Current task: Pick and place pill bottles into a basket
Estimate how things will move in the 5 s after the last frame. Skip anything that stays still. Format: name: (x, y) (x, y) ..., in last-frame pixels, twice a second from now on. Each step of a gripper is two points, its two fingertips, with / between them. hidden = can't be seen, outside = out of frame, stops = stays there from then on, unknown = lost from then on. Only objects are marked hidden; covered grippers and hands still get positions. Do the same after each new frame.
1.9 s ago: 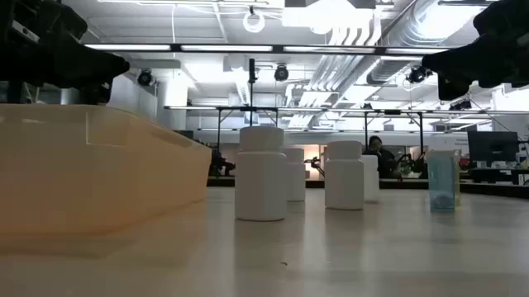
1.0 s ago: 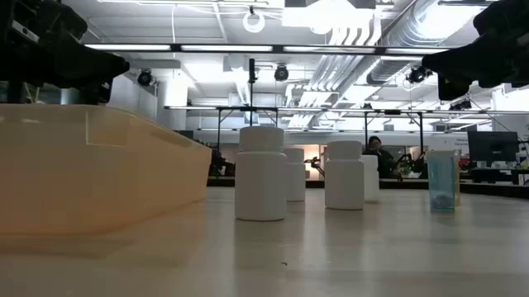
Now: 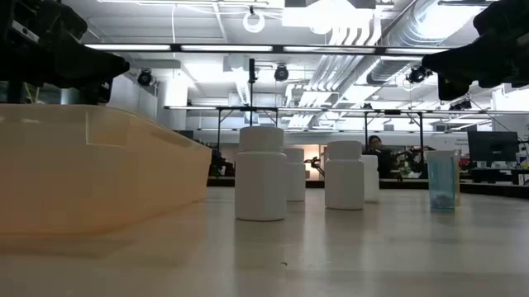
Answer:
robot's left gripper: (135, 28)/(128, 20) (135, 28)/(128, 20) (135, 29)/(128, 21) (137, 22)/(131, 14) (141, 27)/(136, 20) (146, 42)/(143, 36) stops
robot's right gripper: (423, 64)/(423, 64) (423, 64)/(423, 64) (423, 64)/(423, 64) (423, 64)/(423, 64) (422, 65)/(422, 65) (420, 64)/(420, 64) (409, 51)/(406, 57) (400, 68)/(392, 75) (432, 107)/(421, 115) (440, 146)/(425, 149) (454, 156)/(436, 158)

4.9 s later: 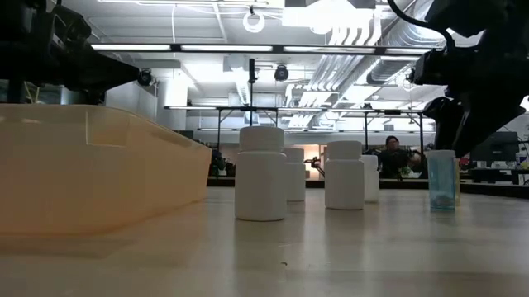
yellow translucent pill bottle: (450, 179) (450, 179) (450, 179) (450, 179) (447, 176) (400, 127) (335, 72) (284, 78) (237, 98) (189, 119) (189, 129)
robot's right gripper: (454, 157)/(436, 159) (451, 168)/(433, 168) (454, 186)/(436, 182) (452, 185)/(436, 182) (448, 184)/(439, 182) (399, 134)/(393, 133) (328, 66)/(324, 69) (261, 71)/(258, 73) (205, 88)/(203, 91) (187, 119)/(186, 120) (174, 130)/(174, 130)

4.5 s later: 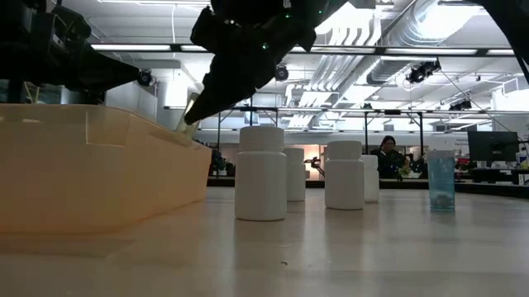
yellow translucent pill bottle: (189, 119) (189, 129) (188, 139) (188, 149) hidden hidden hidden hidden hidden hidden hidden
robot's right gripper: (187, 119)/(186, 120) (174, 130)/(174, 130) (191, 149)/(190, 149) (192, 149)/(191, 148) (191, 148)/(191, 148) (189, 145)/(188, 146) (175, 118)/(177, 122) (244, 104)/(239, 115) (327, 102)/(319, 111) (371, 60)/(364, 69) (393, 102)/(374, 113)

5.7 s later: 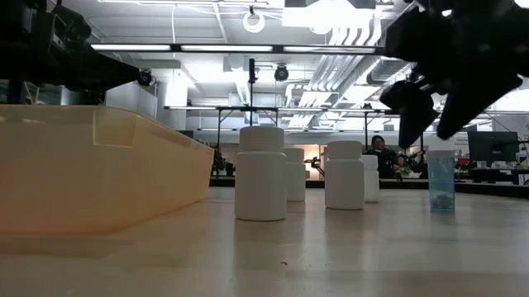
blue translucent pill bottle: (441, 181) (441, 181) (441, 181) (400, 136) (349, 81) (298, 26) (237, 61) (189, 95) (189, 125) (189, 148) hidden
robot's right gripper: (439, 140)/(402, 148) (453, 181)/(416, 181) (448, 182)/(418, 183) (442, 182)/(424, 183) (404, 132)/(391, 135) (294, 22)/(288, 26) (226, 35)/(221, 38) (182, 107)/(179, 107) (191, 147)/(187, 146) (194, 148)/(189, 147) (193, 146)/(185, 144)

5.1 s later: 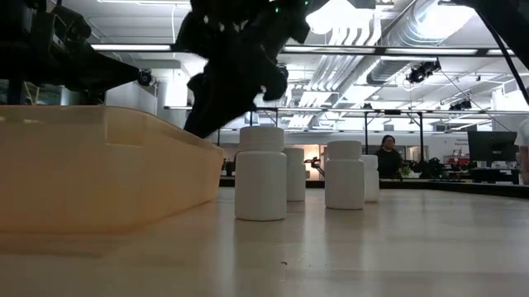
white pill bottle: (367, 178) (367, 178) (367, 178) (367, 178) (367, 178) (367, 178) (352, 164) (317, 123) (237, 76) (196, 92) (185, 123)
robot's right gripper: (192, 137)/(184, 136) (286, 18)/(277, 30) (333, 32)/(320, 40) (342, 106)/(336, 110) (358, 139)/(345, 141) (365, 166)/(352, 166) (362, 168)/(356, 167) (316, 115)/(312, 116) (241, 47)/(239, 51) (183, 80)/(178, 86) (183, 110)/(179, 114)

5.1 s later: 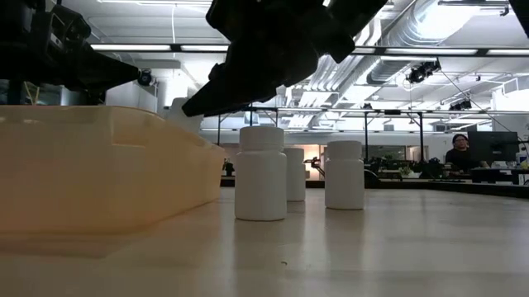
white pill bottle: (291, 175) (291, 175) (291, 175) (291, 175) (291, 175) (290, 175) (280, 168) (236, 134) (203, 82) (171, 111) (166, 142)
robot's right gripper: (183, 110)/(179, 115) (190, 79)/(186, 86) (282, 130)/(278, 131) (289, 149)/(282, 151) (288, 155)/(282, 156) (288, 156)/(284, 157) (285, 171)/(280, 170) (236, 120)/(237, 122) (205, 52)/(205, 59) (170, 99)/(168, 104) (161, 98)/(158, 107)

